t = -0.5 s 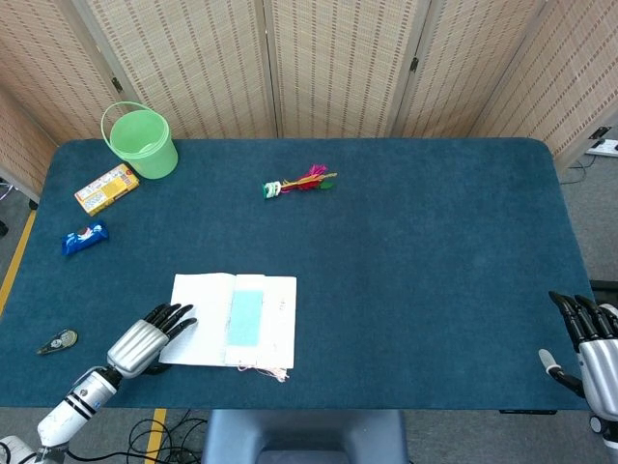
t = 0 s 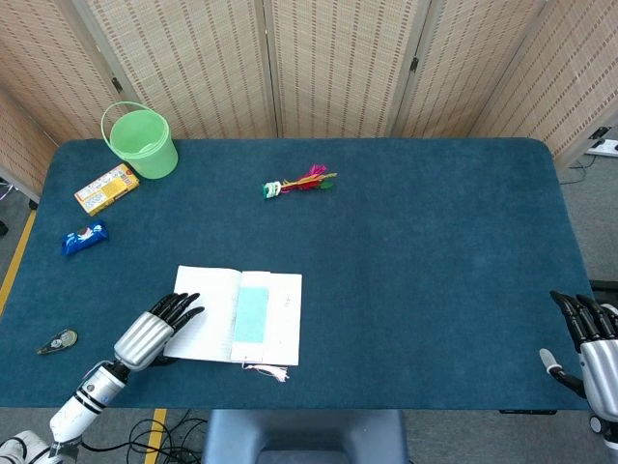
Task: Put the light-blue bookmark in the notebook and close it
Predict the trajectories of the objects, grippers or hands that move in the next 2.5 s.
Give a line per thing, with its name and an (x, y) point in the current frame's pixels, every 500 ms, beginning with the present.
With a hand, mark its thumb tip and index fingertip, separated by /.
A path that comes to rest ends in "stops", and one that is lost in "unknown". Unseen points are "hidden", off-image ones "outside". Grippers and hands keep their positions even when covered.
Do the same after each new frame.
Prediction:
white and yellow notebook: (235, 315) (250, 309) (269, 304) (265, 306) stops
light-blue bookmark with tassel: (251, 319) (258, 316) (267, 314) (258, 315) stops
left robot hand: (180, 358)/(204, 308) (207, 350)/(234, 297) (253, 339)/(278, 292) (281, 332)/(306, 288) (283, 321)/(304, 276) (203, 303)/(211, 247)
right robot hand: (543, 351)/(551, 292) (547, 350)/(557, 292) (557, 352)/(570, 293) (560, 352)/(575, 293) (564, 353)/(579, 295) (563, 349)/(570, 296)

